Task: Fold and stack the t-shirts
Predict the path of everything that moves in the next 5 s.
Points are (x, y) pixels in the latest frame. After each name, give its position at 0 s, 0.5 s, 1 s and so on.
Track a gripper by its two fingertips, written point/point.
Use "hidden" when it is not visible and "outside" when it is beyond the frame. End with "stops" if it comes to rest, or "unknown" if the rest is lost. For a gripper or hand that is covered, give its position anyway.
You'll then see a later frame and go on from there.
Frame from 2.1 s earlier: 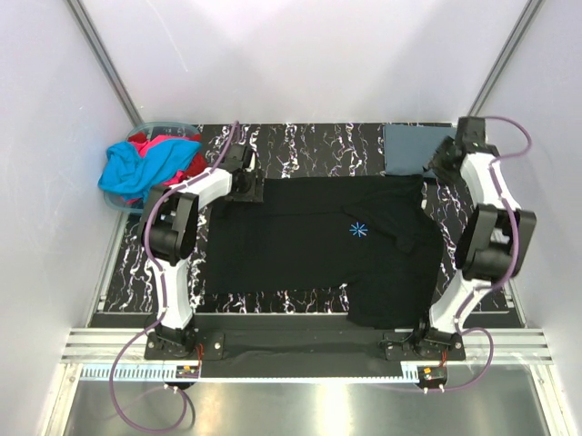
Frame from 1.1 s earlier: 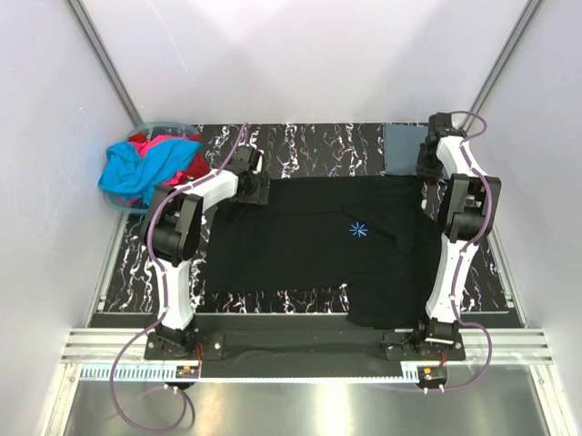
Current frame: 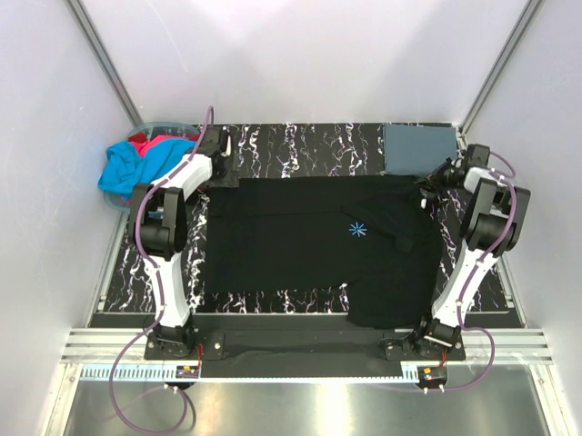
left gripper: (238, 186)/(231, 185) (255, 186)/(248, 185) (251, 191)/(244, 191) stops
right gripper: (416, 182)/(418, 184) (407, 179)/(409, 183) (414, 186)/(415, 191) (420, 195)/(420, 203) (431, 180)/(432, 190) (432, 160)/(439, 173) (414, 171)/(422, 179) (416, 174)/(420, 178) (430, 184)/(432, 187) (430, 203)/(430, 208) (437, 201)/(439, 211)

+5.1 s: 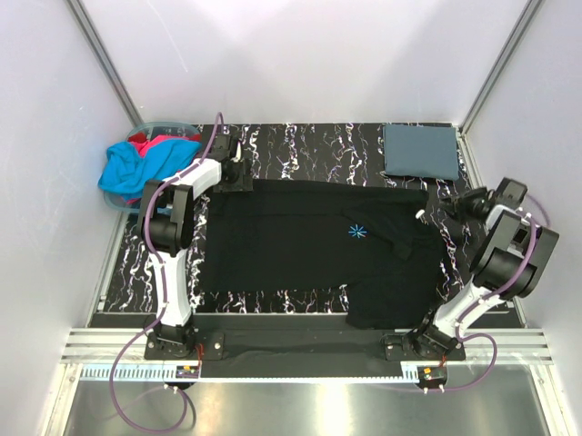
left gripper: (253, 191)/(246, 191) (254, 171)/(248, 175) (268, 173)/(260, 182) (266, 181)/(257, 188) (265, 183)/(256, 191) (264, 184)/(255, 191) (263, 185)/(255, 192) stops
right gripper: (440, 200)/(442, 212) (409, 196)/(419, 208) (373, 228)/(382, 237) (373, 229)/(380, 235) (372, 226)/(378, 230) (373, 220)/(379, 224) (376, 209)/(381, 212) (378, 195)/(384, 198) (378, 187)/(385, 190) (372, 209)/(378, 211) (369, 209)/(375, 210)

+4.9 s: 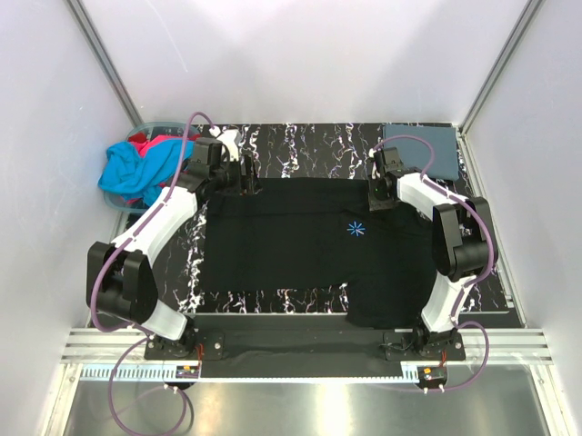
left gripper: (262, 189)/(255, 193) (262, 189)/(255, 194) (263, 190)/(255, 194) (263, 190)/(255, 194) (263, 190)/(255, 194) (280, 203)/(272, 206) (303, 219)/(294, 221) (332, 236)/(323, 237) (349, 236)/(341, 237) (354, 227)/(348, 228) (353, 220)/(348, 221)
right gripper: (369, 209)/(376, 210) (368, 210)/(374, 211) (367, 210)/(373, 211) (364, 213)/(370, 215) (359, 220)/(363, 223) (352, 223)/(356, 226) (348, 224)/(353, 228) (385, 220)/(393, 228) (400, 220)/(408, 227) (397, 220)/(404, 226) (396, 221)/(401, 225)

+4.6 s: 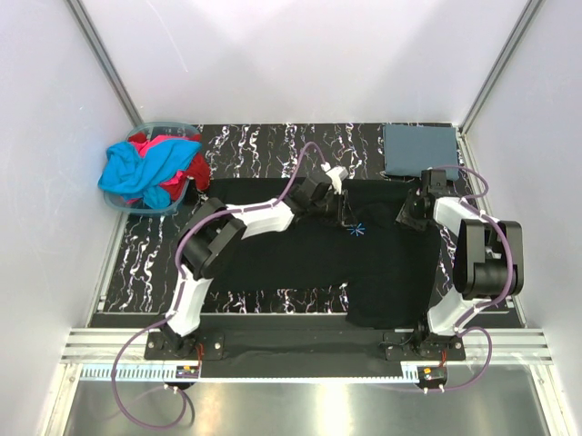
left gripper: (355, 224)/(349, 225) (352, 218)/(347, 219) (351, 219)/(346, 220) (347, 227)/(343, 228) (346, 231)/(343, 232) (339, 242)/(334, 242) (292, 214)/(283, 216) (250, 200)/(237, 203) (227, 206)/(212, 208) (229, 189)/(218, 191) (238, 186)/(228, 187)
right gripper: (396, 221)/(402, 225) (396, 221)/(401, 225) (399, 218)/(404, 222) (402, 220)/(407, 224) (405, 228)/(409, 232) (406, 232)/(411, 237) (403, 226)/(409, 233) (396, 223)/(406, 231) (391, 222)/(402, 230) (402, 206)/(413, 215) (410, 196)/(420, 204)

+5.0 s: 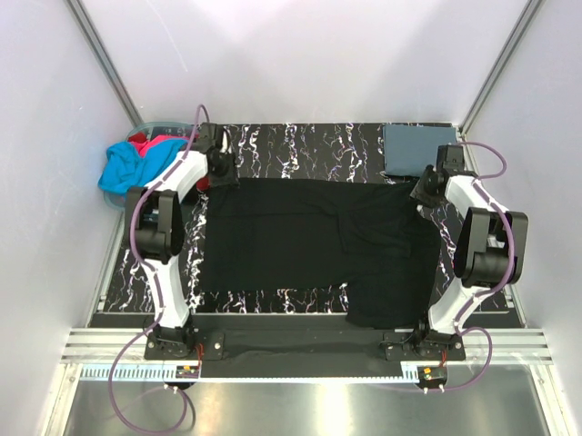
right gripper: (410, 195)/(420, 203) (418, 183)/(428, 190) (416, 180)/(425, 186) (420, 182)/(424, 186) (429, 183)/(432, 186) (431, 194)/(433, 198) (439, 175)/(442, 186) (423, 177)/(430, 186) (423, 177)/(428, 183) (426, 177)/(430, 181) (422, 172)/(438, 186)

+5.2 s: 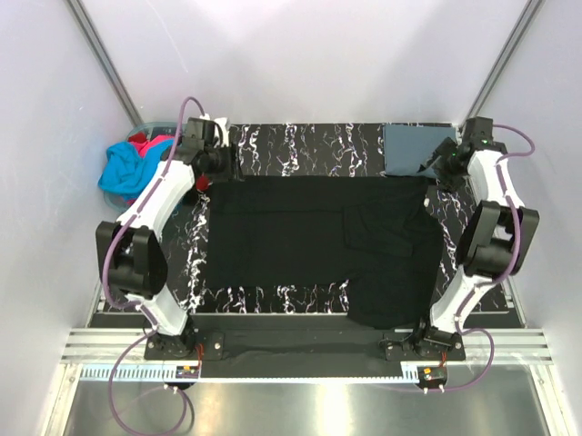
left gripper: (244, 180)/(231, 182) (218, 218)/(198, 243) (217, 260)/(207, 287) (214, 269)/(209, 282) (215, 245)/(211, 251) (221, 231)/(217, 236) (227, 222)/(224, 226) (233, 214)/(229, 218) stops
right gripper: (419, 169)/(440, 188) (393, 180)/(416, 208) (385, 183)/(404, 207) (384, 195)/(402, 220) (401, 215)/(417, 244) (399, 231)/(413, 256) (388, 244)/(402, 265) (379, 259)/(393, 277) (429, 245)/(436, 267) (430, 250)/(437, 264) (432, 251)/(436, 260)

